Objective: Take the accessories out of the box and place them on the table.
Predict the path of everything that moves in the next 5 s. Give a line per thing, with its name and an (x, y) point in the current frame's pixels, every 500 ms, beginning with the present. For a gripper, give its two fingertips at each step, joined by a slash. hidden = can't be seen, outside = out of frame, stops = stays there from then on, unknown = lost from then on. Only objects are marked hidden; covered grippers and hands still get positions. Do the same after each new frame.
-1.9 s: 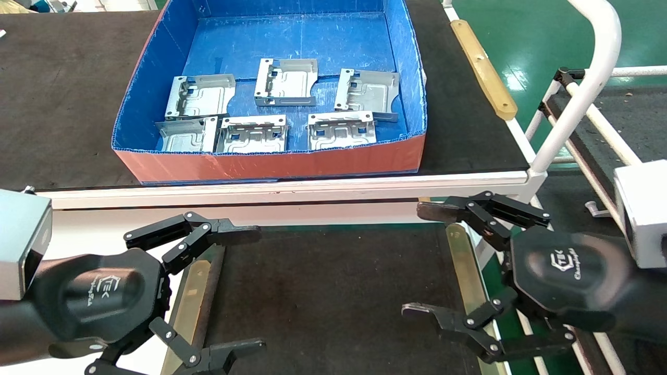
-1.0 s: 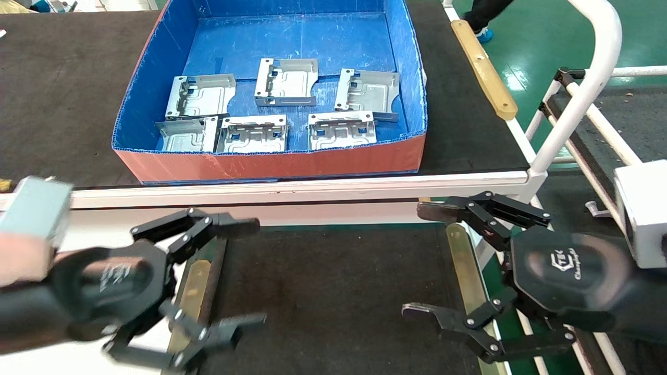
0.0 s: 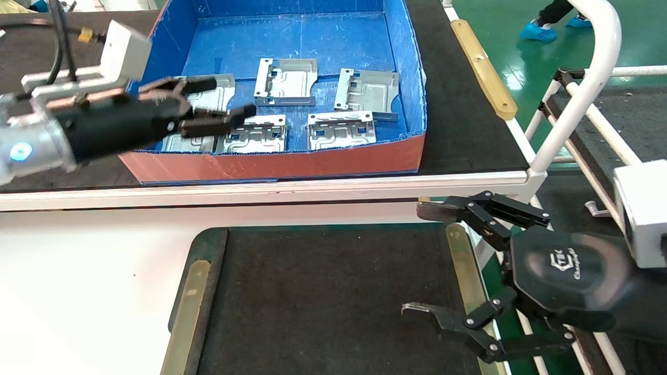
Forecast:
stamped metal bracket: (286, 81) (286, 81) (286, 81) (286, 81) (286, 81) (286, 81) (286, 81) (285, 78) (284, 80) (299, 56) (332, 71)
robot's left gripper: (247, 104)/(216, 79) (247, 61)/(212, 43) (249, 58)/(213, 42) (258, 70)/(223, 56) (265, 77)/(230, 64) (266, 78)/(231, 65) (264, 76)/(233, 65) (261, 73)/(242, 67) (256, 70)/(250, 68) (267, 47)/(262, 44) (298, 50)/(293, 46)
robot's right gripper: (434, 295)/(440, 220) (434, 295)/(440, 220) (434, 295)/(440, 220) (434, 295)/(440, 220) (435, 295)/(440, 220) (434, 295)/(440, 221) (430, 289)/(436, 224) (423, 273)/(427, 235) (421, 258)/(422, 247) stops

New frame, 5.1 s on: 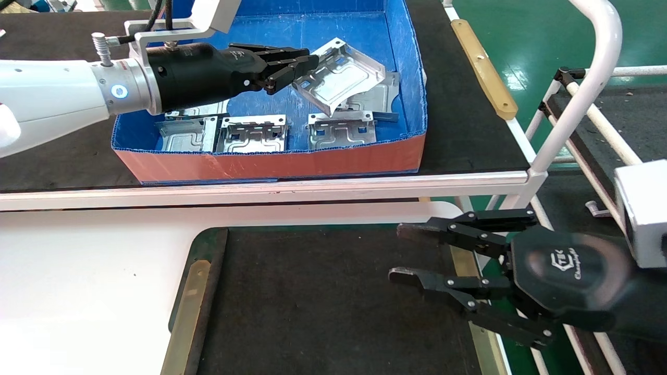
stamped metal bracket: (339, 76) (359, 107) (364, 172) (358, 260) (382, 334) (396, 332) (400, 299) (410, 298) (419, 297) stops
robot's left gripper: (303, 51)/(298, 47) (326, 65)/(322, 59) (338, 110)/(335, 104) (337, 195)/(335, 188) (360, 275)/(359, 267) (383, 287)/(382, 280) (389, 268)/(388, 262) (392, 256)/(391, 250) (404, 265)/(403, 259) (411, 267)/(410, 260) (412, 271)/(410, 258)
robot's right gripper: (421, 262)/(423, 243) (425, 278)/(430, 231) (432, 292)/(438, 222) stops

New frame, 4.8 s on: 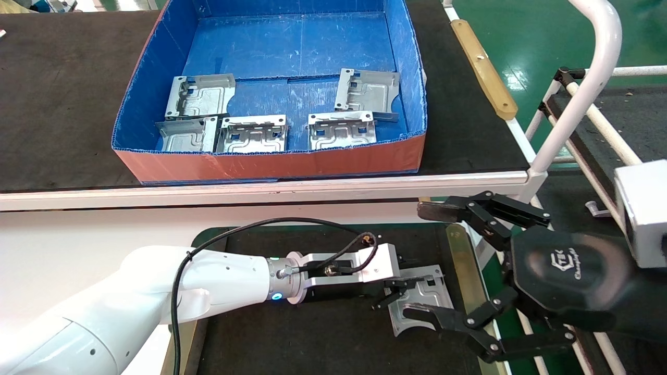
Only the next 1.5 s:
robot's left gripper: (412, 269)/(411, 259) (411, 274)/(406, 251) (397, 268)/(383, 229) (364, 257)/(346, 209)

